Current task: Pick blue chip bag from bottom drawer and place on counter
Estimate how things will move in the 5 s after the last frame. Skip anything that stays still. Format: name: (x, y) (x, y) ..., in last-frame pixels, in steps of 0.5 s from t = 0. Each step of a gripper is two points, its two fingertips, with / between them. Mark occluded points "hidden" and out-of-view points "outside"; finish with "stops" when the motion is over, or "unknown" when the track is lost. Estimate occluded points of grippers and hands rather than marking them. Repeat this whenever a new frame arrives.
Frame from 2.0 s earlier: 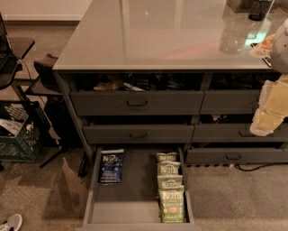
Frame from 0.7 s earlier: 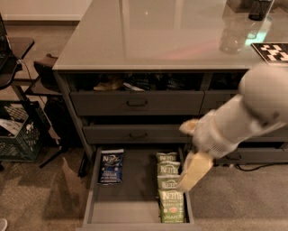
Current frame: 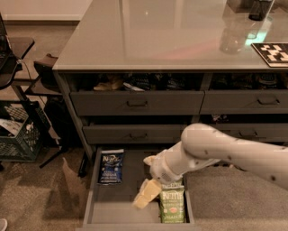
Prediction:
robot gripper with yellow fingers: (135, 206)/(144, 160) (121, 204)/(135, 164) (114, 194)/(132, 159) (115, 187)/(133, 154) (114, 184)/(131, 152) (113, 184)/(129, 152) (112, 184)/(126, 152) (112, 183)/(127, 153) (112, 182)/(127, 155) (113, 180)/(128, 155) (110, 183)/(125, 157)

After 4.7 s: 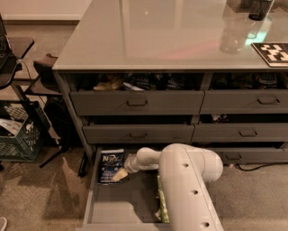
blue chip bag: (111, 167) (111, 167) (111, 167) (111, 167) (111, 167) (110, 167) (110, 166) (112, 163) (120, 157) (125, 157) (122, 163)
robot gripper with yellow fingers: (113, 180)/(129, 155) (108, 185)/(124, 158) (103, 189)/(118, 161) (102, 189)/(119, 162) (103, 187)/(118, 163) (104, 183)/(117, 164) (105, 181)/(115, 166) (107, 175)/(116, 162) (115, 167)/(123, 155) (120, 166)/(128, 154) (117, 174)/(126, 160)

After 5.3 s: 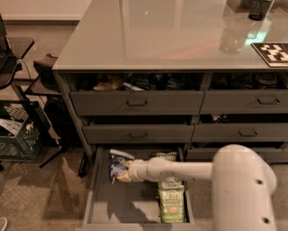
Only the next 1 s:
blue chip bag: (121, 166) (124, 161) (121, 152)
robot gripper with yellow fingers: (117, 178)/(125, 164) (118, 175)/(125, 160) (114, 169)/(123, 153)

